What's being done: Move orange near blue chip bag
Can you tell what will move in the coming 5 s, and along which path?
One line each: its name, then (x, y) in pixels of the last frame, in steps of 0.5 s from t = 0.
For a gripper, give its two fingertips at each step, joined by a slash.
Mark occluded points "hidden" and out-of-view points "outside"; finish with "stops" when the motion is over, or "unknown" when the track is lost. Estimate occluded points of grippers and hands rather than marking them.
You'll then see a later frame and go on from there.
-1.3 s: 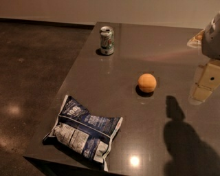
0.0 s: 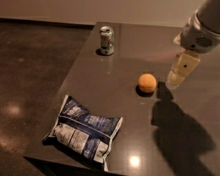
orange: (147, 83) (147, 83) (147, 83) (147, 83) (147, 81) (146, 79) (142, 78) (126, 86) (117, 94) (113, 99) (112, 101)
robot gripper: (170, 87)/(175, 43) (160, 88)/(166, 47) (150, 88)/(157, 52) (147, 93)/(152, 58) (145, 91)/(148, 66) (144, 88)/(144, 71) (139, 88)/(140, 69) (125, 97)/(123, 76) (118, 105)/(112, 83) (116, 110)/(107, 88) (116, 112)/(105, 90)

